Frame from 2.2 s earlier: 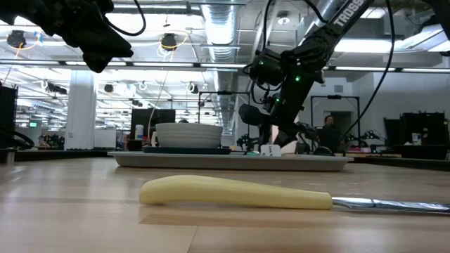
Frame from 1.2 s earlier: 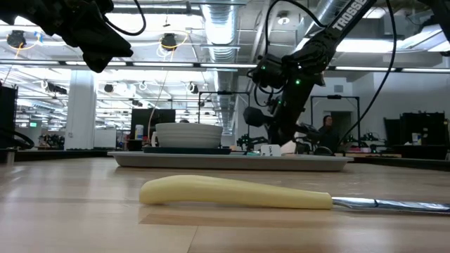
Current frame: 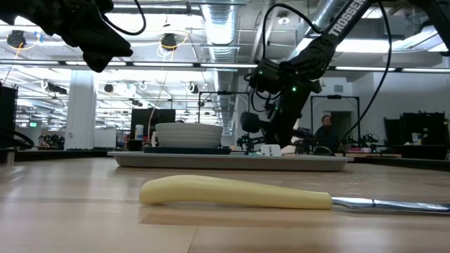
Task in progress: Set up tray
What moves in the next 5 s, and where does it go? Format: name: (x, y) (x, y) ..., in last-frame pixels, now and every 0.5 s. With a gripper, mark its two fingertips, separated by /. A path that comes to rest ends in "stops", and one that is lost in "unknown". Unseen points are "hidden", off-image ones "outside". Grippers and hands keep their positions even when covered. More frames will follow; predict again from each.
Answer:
robot's left gripper: (132, 52)/(130, 48) (132, 52)/(130, 48) (132, 52)/(130, 48) (127, 38)/(124, 34) (114, 26)/(107, 21) (153, 11)/(145, 6) (202, 64)/(191, 58) (201, 93)/(167, 75) (222, 92)/(202, 79) (233, 135)/(219, 131) (217, 188)/(189, 186)
robot's right gripper: (266, 158)/(266, 158) (258, 155)/(258, 155) (256, 154)/(256, 154) (247, 119)/(247, 119) (300, 100)/(300, 100) (315, 90)/(315, 90) (323, 87)/(323, 87) (322, 87)/(322, 87) (322, 87)/(322, 87) (323, 89)/(323, 89) (330, 93)/(330, 93)

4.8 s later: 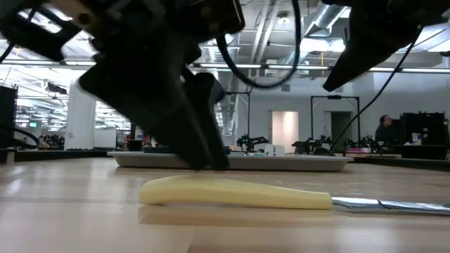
knife with cream handle: (309, 197) (309, 198) (319, 200) (326, 199) (329, 191) (320, 178) (277, 134) (230, 49) (203, 10) (191, 2) (181, 2)
robot's left gripper: (226, 157)/(209, 154) (223, 187)/(204, 185) (237, 200)/(225, 199) (250, 192)/(243, 194) (248, 193)/(245, 195) (264, 182)/(263, 185) (235, 135)/(235, 138) (192, 50)/(195, 53) (179, 15)/(183, 18) (172, 8)/(175, 11) (172, 7)/(175, 11)
robot's right gripper: (326, 90)/(326, 90) (332, 95)/(332, 95) (332, 95)/(332, 95) (333, 96)/(333, 96) (333, 96)/(333, 96) (328, 93)/(328, 93) (320, 79)/(320, 79) (300, 49)/(300, 49) (265, 32)/(265, 32) outside outside

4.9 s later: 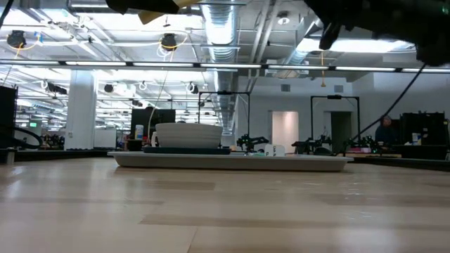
knife with cream handle: (186, 1) (165, 4) (151, 6) (158, 6) (175, 4) (187, 5) (196, 9) (205, 12) (213, 17) (217, 23) (218, 26)
robot's left gripper: (172, 7)/(175, 10) (170, 8)/(173, 11) (164, 4)/(167, 6) (163, 8)/(166, 11) (162, 13)/(165, 15) (164, 19)/(167, 21) (169, 30)/(172, 33) (179, 37)/(182, 40) (188, 43)/(191, 45) (193, 55)/(196, 57) (192, 49)/(195, 52)
robot's right gripper: outside outside outside/(238, 15) outside outside outside/(251, 2) outside/(251, 1) outside outside/(255, 1) outside outside

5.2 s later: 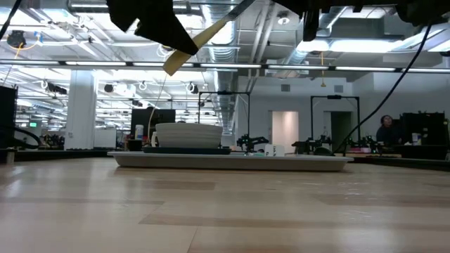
knife with cream handle: (217, 26) (226, 52) (276, 73) (293, 113) (291, 130) (286, 141) (283, 145) (283, 146) (283, 146) (281, 148) (281, 152)
robot's left gripper: (192, 47)/(195, 51) (199, 16)/(194, 13) outside outside (142, 11)/outside (137, 19)/(123, 6) (137, 19)/(124, 6) (137, 20)/(123, 7) stops
robot's right gripper: outside (249, 3)/(249, 3) (262, 46)/(262, 46) (279, 90)/(279, 90) (268, 113)/(268, 113) (266, 129)/(266, 129) (266, 129)/(266, 131) (265, 127)/(267, 135) (265, 128)/(267, 136) (264, 132)/(267, 140) (268, 139)/(272, 146)

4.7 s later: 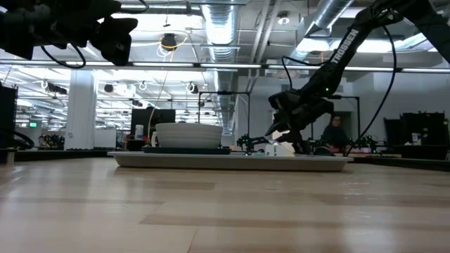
robot's left gripper: (136, 20)/(122, 7) (136, 23)/(122, 10) (136, 23)/(123, 10) (138, 36)/(129, 26) (130, 62)/(125, 57) (122, 99)/(116, 94) (126, 95)/(121, 91) (125, 96)/(121, 93) (122, 105)/(117, 101) stops
robot's right gripper: (265, 135)/(269, 142) (268, 139)/(272, 146) (275, 141)/(280, 148) (275, 114)/(278, 121) (307, 43)/(306, 49) (324, 58)/(321, 65) (332, 77)/(327, 82) (334, 80)/(330, 85) (337, 92)/(334, 96) stops

